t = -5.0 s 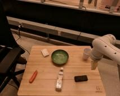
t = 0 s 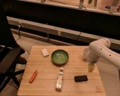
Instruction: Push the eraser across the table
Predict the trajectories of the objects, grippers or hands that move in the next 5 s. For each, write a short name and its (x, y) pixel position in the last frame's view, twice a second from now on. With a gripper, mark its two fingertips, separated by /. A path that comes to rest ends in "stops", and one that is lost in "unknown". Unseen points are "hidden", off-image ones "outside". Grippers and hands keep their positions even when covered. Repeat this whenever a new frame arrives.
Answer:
robot's right gripper: (90, 72)/(86, 59) (90, 72)/(86, 59) (90, 72)/(86, 59) (89, 72)/(86, 60) (89, 72)/(86, 60) (89, 72)/(86, 60) (88, 71)/(87, 67) (90, 73)/(90, 72) (90, 76)/(90, 75) (90, 78)/(90, 77) (90, 79)/(89, 78)

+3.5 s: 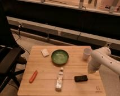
black eraser: (81, 79) (81, 79) (81, 79) (81, 79) (80, 79) (80, 79) (79, 79) (79, 79) (78, 79) (78, 79) (77, 79)
robot's right gripper: (90, 73)/(90, 72) (90, 76)/(90, 75) (90, 78)/(90, 77) (90, 79)/(89, 78) (88, 79)/(88, 78) (88, 79)/(88, 78) (87, 79)/(87, 78) (87, 79)/(86, 78) (86, 79)/(86, 78) (86, 79)/(85, 78) (85, 79)/(84, 78)

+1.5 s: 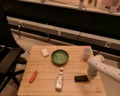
black eraser: (81, 79) (80, 79) (80, 79) (79, 79) (79, 79) (78, 79) (78, 79) (77, 79) (76, 80) (76, 80) (75, 80)
robot's right gripper: (90, 79)/(89, 78) (88, 79)/(88, 78) (88, 79)/(88, 78) (87, 79)/(87, 78) (87, 79)/(86, 78) (86, 79)/(86, 78) (86, 79)/(85, 78) (85, 79)/(84, 78) (84, 78)/(84, 78) (83, 78)/(83, 78) (83, 78)/(82, 78)

